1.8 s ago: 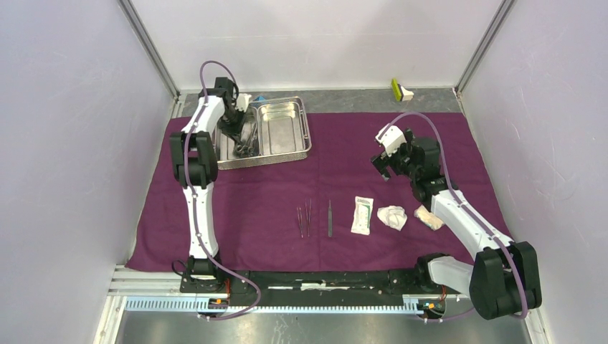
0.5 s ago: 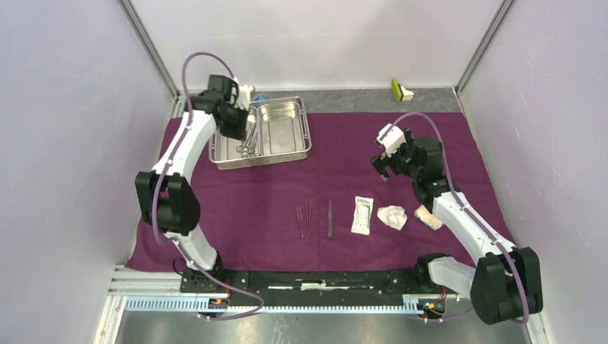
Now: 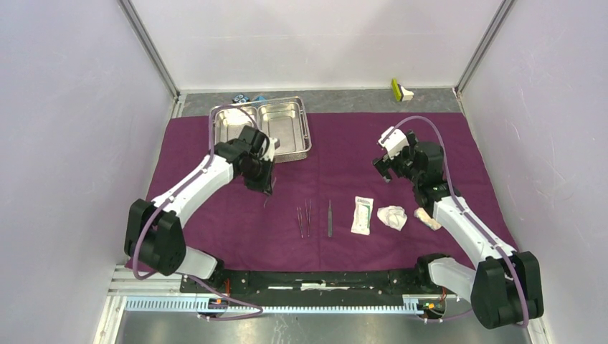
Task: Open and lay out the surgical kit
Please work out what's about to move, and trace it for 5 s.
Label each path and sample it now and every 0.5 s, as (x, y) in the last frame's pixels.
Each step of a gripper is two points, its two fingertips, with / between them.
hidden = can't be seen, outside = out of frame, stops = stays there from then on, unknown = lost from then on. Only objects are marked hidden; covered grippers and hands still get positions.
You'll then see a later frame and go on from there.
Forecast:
thin metal tweezers: (270, 192) (277, 210) (286, 219) (290, 221) stops
robot's left gripper: (270, 192)/(271, 192) (278, 210)/(278, 210) (287, 219)/(287, 219) (291, 223)/(291, 223) (291, 222)/(291, 222) (292, 222)/(292, 222) (292, 222)/(293, 222) (292, 224)/(293, 223) (291, 224)/(294, 223) (290, 224)/(296, 223) (289, 216)/(300, 214)
robot's right gripper: (380, 162)/(401, 144) (391, 162)/(414, 146) stops

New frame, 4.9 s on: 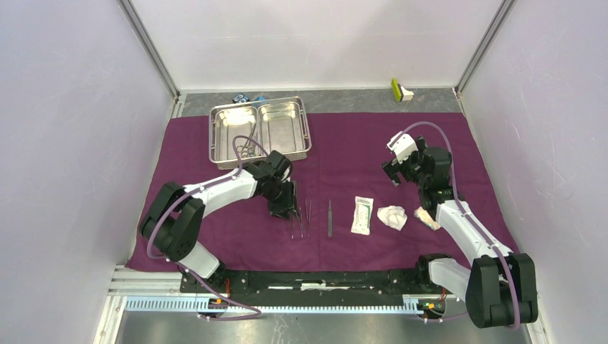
robot's left gripper: (290, 218)/(299, 216) (280, 168)/(305, 170) (249, 134)/(277, 136) (230, 134)/(255, 132) (238, 131)/(257, 134) (237, 136)/(254, 140) (242, 138)/(253, 141) (242, 139)/(244, 139) (241, 134)/(244, 135) (240, 132)/(242, 132) (247, 137)/(249, 138)
robot's right gripper: (390, 166)/(411, 149) (388, 164)/(410, 147) (387, 150)/(410, 133) (383, 152)/(407, 138) (384, 155)/(406, 139) (384, 157)/(407, 141) (384, 158)/(407, 143) (384, 159)/(406, 143) (384, 159)/(406, 143) (381, 161)/(401, 144) (359, 157)/(376, 139)

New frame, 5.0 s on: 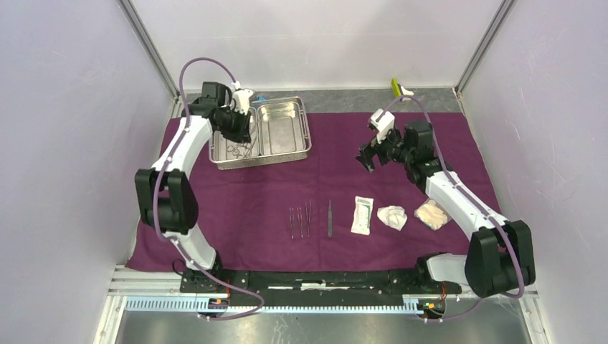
ring-handled steel forceps: (241, 142) (280, 164) (296, 175) (299, 174) (300, 174) (301, 175) (301, 176) (301, 176) (301, 176) (295, 181) (280, 192)
robot's left gripper: (248, 139)/(251, 140) (283, 166)/(284, 168) (293, 176)/(294, 178) (296, 176)/(297, 178) (296, 174)/(297, 176) (296, 175)/(297, 177) (296, 176)/(297, 179) (296, 176)/(297, 179) (296, 177)/(297, 179) (288, 179)/(289, 181) (277, 193)/(279, 196)
robot's right gripper: (356, 156)/(373, 137) (321, 159)/(334, 144) (314, 161)/(321, 152) (311, 165)/(314, 161) (310, 167)/(312, 165) (310, 168)/(311, 167) (311, 168)/(311, 168) (311, 168)/(311, 168) (310, 170)/(311, 169) (315, 170)/(318, 168) (329, 160)/(334, 156)

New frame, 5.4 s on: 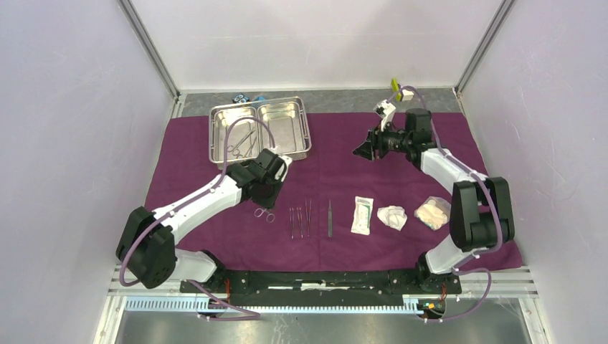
ring-handled steel forceps: (269, 201) (261, 211) (262, 214) stops
robot's left gripper: (270, 203)/(272, 204) (261, 214)/(264, 215) (262, 217)/(265, 217) (262, 219)/(265, 219) (263, 221)/(265, 221) (263, 222)/(266, 221) (262, 221)/(268, 221) (263, 221)/(268, 221) (263, 219)/(268, 219) stops
robot's right gripper: (353, 151)/(360, 145) (367, 151)/(375, 144) (368, 153)/(376, 145) (368, 153)/(377, 145) (369, 153)/(377, 145) (368, 155)/(376, 147) (369, 155)/(377, 148) (369, 156)/(377, 149) (369, 157)/(377, 149) (370, 162)/(377, 154) (370, 162)/(378, 154)

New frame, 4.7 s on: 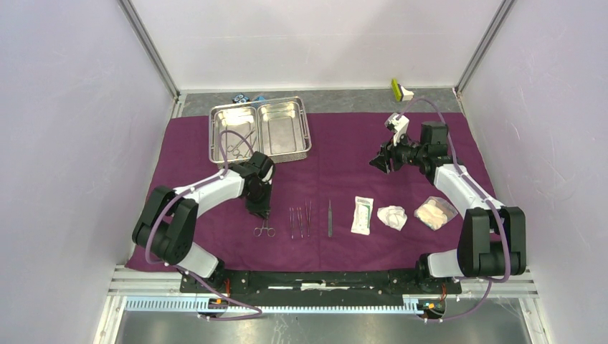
robot's left gripper: (264, 216)/(267, 216) (261, 213)/(271, 214) (256, 185)/(280, 190) (246, 157)/(272, 162) (242, 145)/(268, 149) (238, 139)/(264, 143) (236, 137)/(262, 142) (235, 134)/(261, 139) (220, 131)/(246, 133) (228, 131)/(246, 136) (233, 140)/(243, 145)
robot's right gripper: (370, 161)/(377, 153) (371, 162)/(378, 153) (376, 170)/(387, 156) (381, 201)/(393, 179) (362, 213)/(368, 190) (357, 221)/(360, 198) (361, 224)/(362, 202) (360, 220)/(362, 195) (355, 204)/(360, 179) (354, 199)/(360, 175) (355, 199)/(362, 175)

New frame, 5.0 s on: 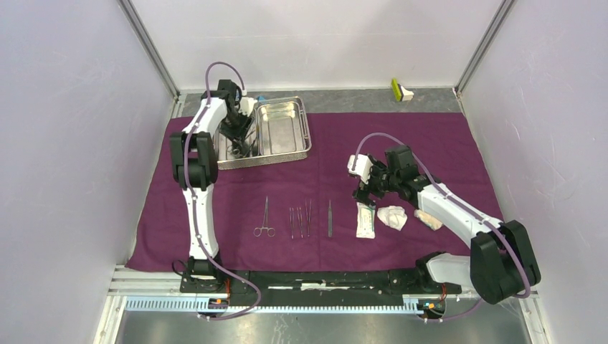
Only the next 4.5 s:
robot's left gripper: (234, 141)/(243, 145) (239, 142)/(239, 142) (239, 141)/(239, 141) (236, 133)/(242, 136) (238, 133)/(246, 137) (241, 134)/(244, 136) (243, 135)/(243, 135) (242, 130)/(242, 130) (241, 127)/(248, 131) (248, 127)/(255, 132)

